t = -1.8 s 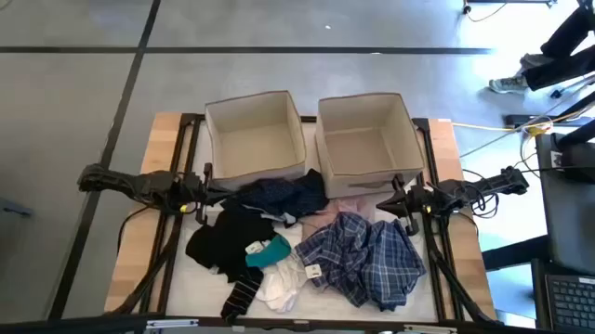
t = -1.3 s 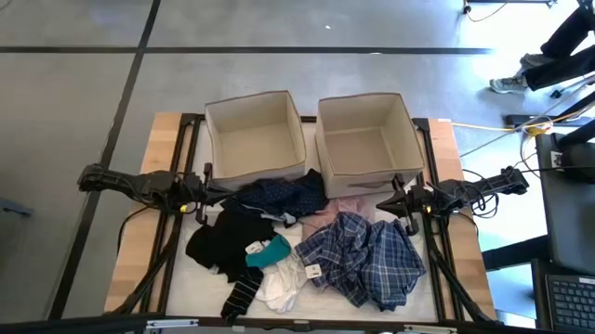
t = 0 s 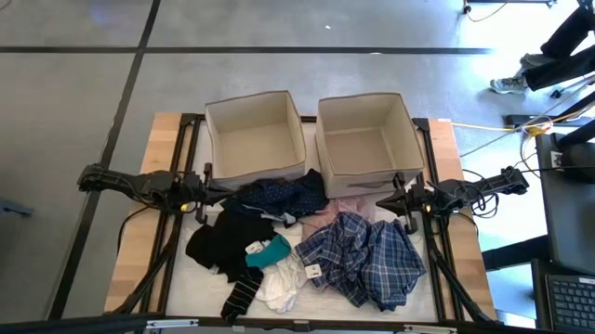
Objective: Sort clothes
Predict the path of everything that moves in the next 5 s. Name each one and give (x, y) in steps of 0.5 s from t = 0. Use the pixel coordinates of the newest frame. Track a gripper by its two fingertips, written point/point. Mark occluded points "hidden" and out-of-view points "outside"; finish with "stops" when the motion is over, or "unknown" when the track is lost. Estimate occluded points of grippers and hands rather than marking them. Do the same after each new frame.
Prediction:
black garment: (229, 241) (229, 241) (229, 241) (229, 241) (229, 241) (229, 241) (229, 241) (229, 241) (235, 239) (250, 228) (273, 210)
robot's left gripper: (235, 193)/(235, 193) (234, 194)/(234, 194) (219, 176)/(219, 176) (266, 193)/(266, 193) (277, 220)/(277, 220) (269, 206)/(269, 216) (247, 219)/(249, 232) (248, 222)/(250, 233) (251, 226)/(251, 226) (265, 209)/(265, 210) (275, 170)/(275, 171)
robot's right gripper: (376, 205)/(375, 204) (377, 198)/(377, 197) (379, 190)/(379, 189) stops

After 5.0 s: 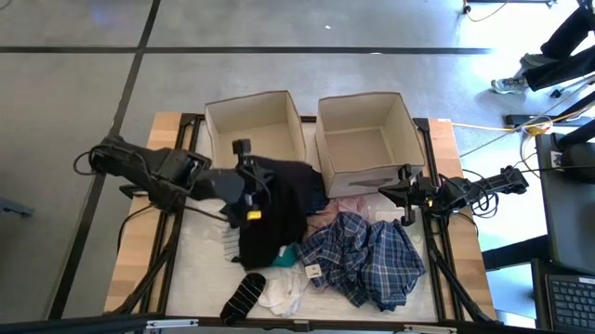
black garment: (273, 210) (273, 153) (262, 102) (249, 97) (257, 121) (258, 139) stops
robot's left gripper: (275, 170)/(275, 171) (274, 121)/(275, 122) (224, 48)/(225, 49) (221, 42)/(222, 43) (243, 90)/(244, 91) (249, 123)/(249, 124) (246, 124)/(251, 130) (249, 122)/(255, 132) (271, 169)/(273, 181) (282, 211)/(281, 222) (286, 224)/(285, 235)

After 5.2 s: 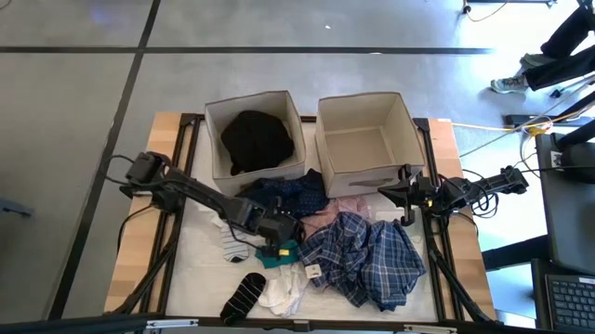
black striped sock: (286, 231) (288, 231) (289, 218) (291, 206) (284, 174) (267, 136) (254, 131) (250, 138) stops
robot's left gripper: (286, 222)/(285, 232) (288, 226)/(287, 228) (288, 226)/(288, 226) (288, 204)/(288, 204) (274, 156)/(274, 156) (259, 119)/(260, 120) (246, 113)/(247, 114) (242, 111)/(245, 115) (253, 125)/(258, 132) (265, 174)/(267, 184) (268, 218)/(269, 227)

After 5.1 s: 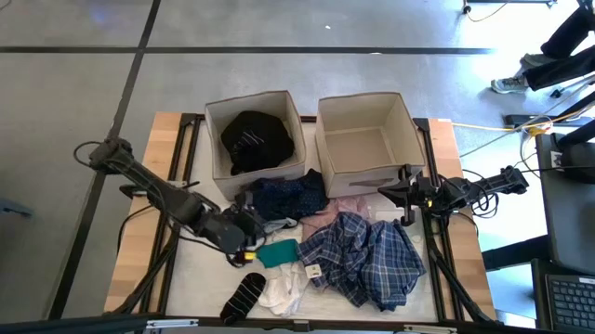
black striped sock with tag: (243, 298) (243, 298) (243, 298) (242, 299) (245, 294) (263, 252) (268, 191) (261, 140) (254, 128) (252, 140) (252, 146)
robot's left gripper: (270, 224)/(270, 233) (264, 256)/(263, 265) (262, 273)/(260, 281) (261, 275)/(260, 278) (261, 273)/(261, 273) (271, 241)/(271, 241) (269, 174)/(269, 175) (254, 115)/(254, 115) (244, 103)/(245, 104) (243, 111)/(244, 112) (240, 111)/(246, 119)

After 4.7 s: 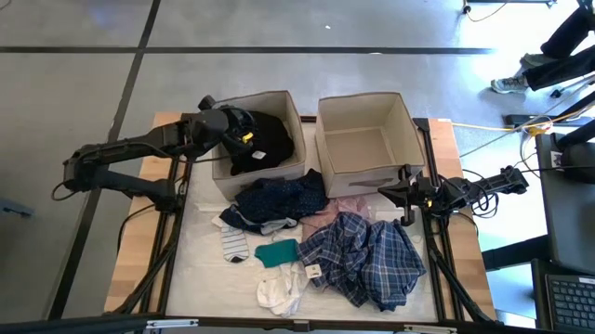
white sock: (274, 289) (274, 289) (274, 289) (274, 289) (274, 289) (274, 289) (274, 289) (276, 288) (286, 282) (296, 276) (298, 232)
robot's left gripper: (242, 112)/(244, 114) (243, 111)/(251, 121) (257, 148)/(262, 159) (278, 206)/(279, 218) (281, 239)/(282, 252) (280, 258)/(281, 271) (283, 272)/(283, 285) (291, 276)/(287, 287) (293, 277)/(293, 277) (300, 264)/(300, 265) (300, 209)/(300, 209)
robot's right gripper: (378, 190)/(378, 189) (378, 190)/(378, 189) (378, 190)/(378, 189) (378, 193)/(378, 193) (382, 188)/(382, 188) (364, 205)/(363, 204) (346, 240)/(346, 240) stops

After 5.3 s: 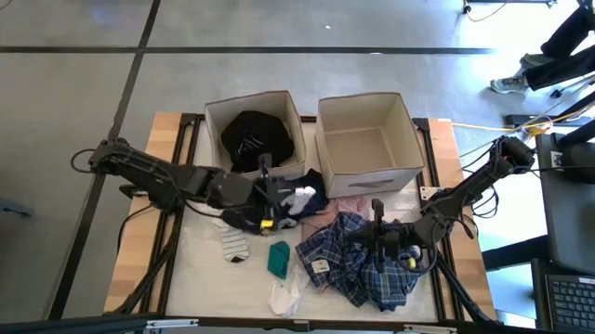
white sock: (298, 200) (280, 153) (257, 126) (244, 128) stops
robot's left gripper: (300, 187)/(300, 187) (279, 125)/(279, 125) (249, 102)/(249, 102) (244, 113)/(245, 114) (248, 114)/(254, 121) (283, 181)/(285, 192) (292, 242)/(291, 253) (296, 265)/(295, 275) (299, 264)/(299, 274) (299, 265)/(299, 271) (299, 269)/(299, 270)
robot's right gripper: (344, 237)/(344, 236) (345, 217)/(346, 216) (345, 217)/(346, 216) (345, 217)/(346, 216) (345, 218)/(346, 217) (345, 218)/(346, 217) (344, 230)/(344, 229) (344, 237)/(344, 236) stops

